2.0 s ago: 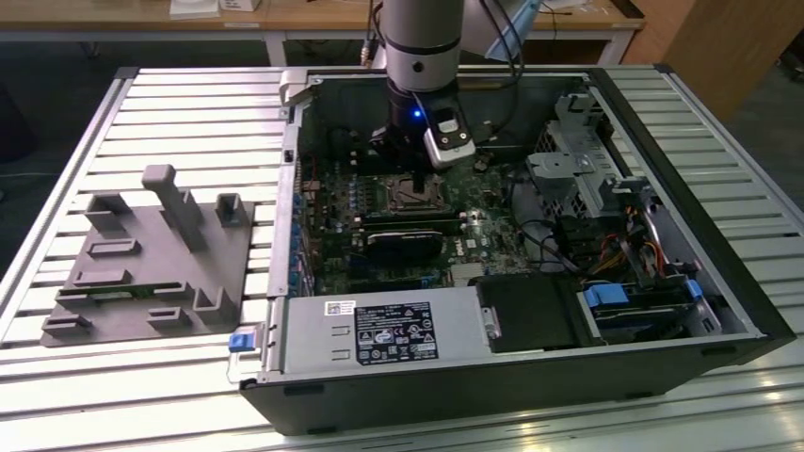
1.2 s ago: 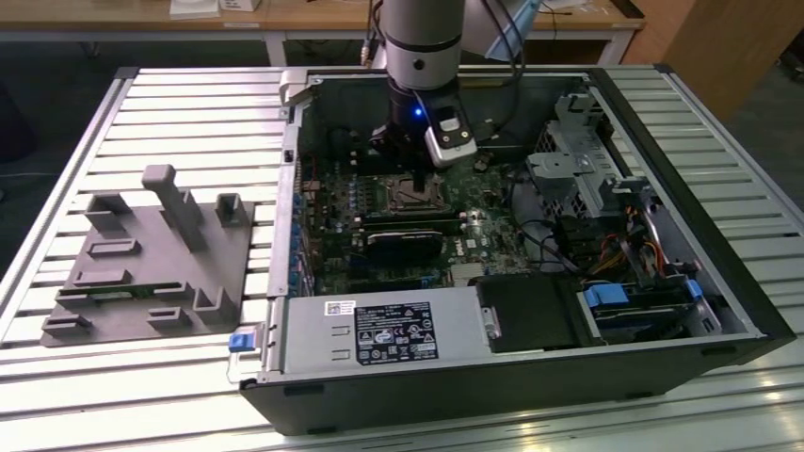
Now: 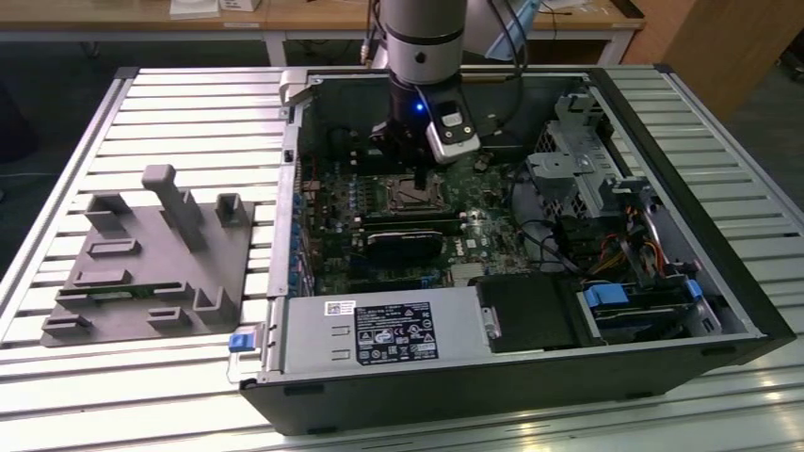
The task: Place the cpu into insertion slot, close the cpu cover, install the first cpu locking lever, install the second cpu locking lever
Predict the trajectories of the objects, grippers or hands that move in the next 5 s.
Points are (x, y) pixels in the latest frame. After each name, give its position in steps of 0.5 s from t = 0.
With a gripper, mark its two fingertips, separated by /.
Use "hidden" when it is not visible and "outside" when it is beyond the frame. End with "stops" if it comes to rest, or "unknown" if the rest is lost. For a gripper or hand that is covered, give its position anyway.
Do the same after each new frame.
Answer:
gripper: (421, 192)/(421, 192) (422, 196)/(422, 196) (422, 197)/(421, 197) (421, 198)/(421, 198) (421, 200)/(420, 200) (417, 203)/(417, 203) (412, 207)/(412, 207) (412, 211)/(411, 211) (410, 211)/(410, 211) (408, 212)/(407, 212) (405, 216)/(404, 216)

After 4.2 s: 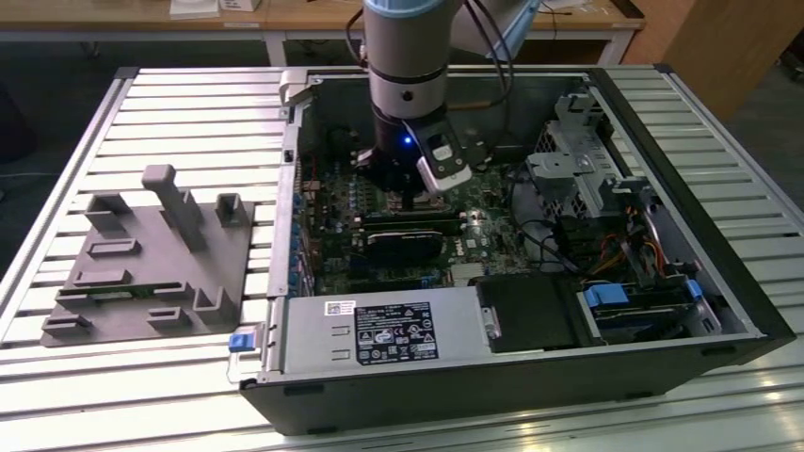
gripper: (409, 211)/(409, 211) (406, 214)/(406, 214) (403, 216)/(403, 216) (401, 214)/(400, 214) (399, 217)/(398, 217) (397, 220)/(397, 220) (395, 217)/(394, 217) (392, 215)/(391, 215) stops

